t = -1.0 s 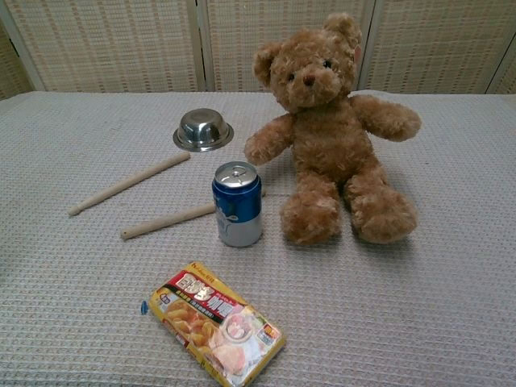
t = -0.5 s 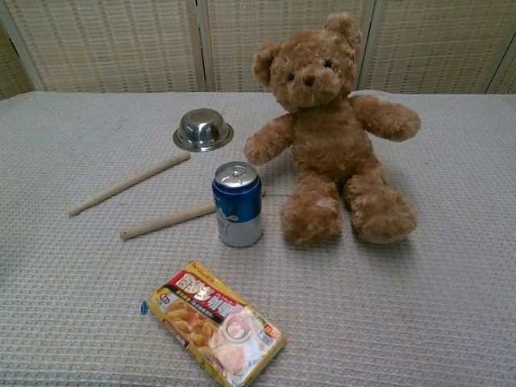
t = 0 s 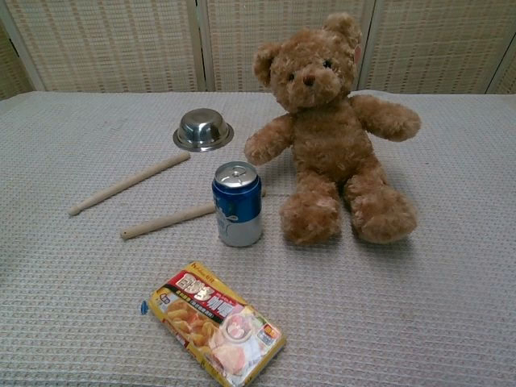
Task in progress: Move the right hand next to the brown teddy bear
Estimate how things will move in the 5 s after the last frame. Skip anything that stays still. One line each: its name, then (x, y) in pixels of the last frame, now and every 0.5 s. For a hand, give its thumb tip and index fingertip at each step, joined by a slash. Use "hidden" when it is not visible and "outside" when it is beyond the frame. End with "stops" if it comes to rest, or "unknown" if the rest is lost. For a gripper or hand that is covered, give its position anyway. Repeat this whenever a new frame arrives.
brown teddy bear: (334, 139) (334, 139) (334, 139) (334, 139) (334, 139) (334, 139) (336, 138) (345, 140) stops
black and silver robot hand: outside (503, 171)/(474, 121) (456, 169)/(429, 119) (424, 159)/(401, 109) (406, 146)/(389, 100) (399, 140)/(392, 108) (406, 126)/(401, 100) (411, 147)/(406, 120) (417, 122)/(411, 96) (417, 143)/(412, 116) (419, 123)/(414, 98)

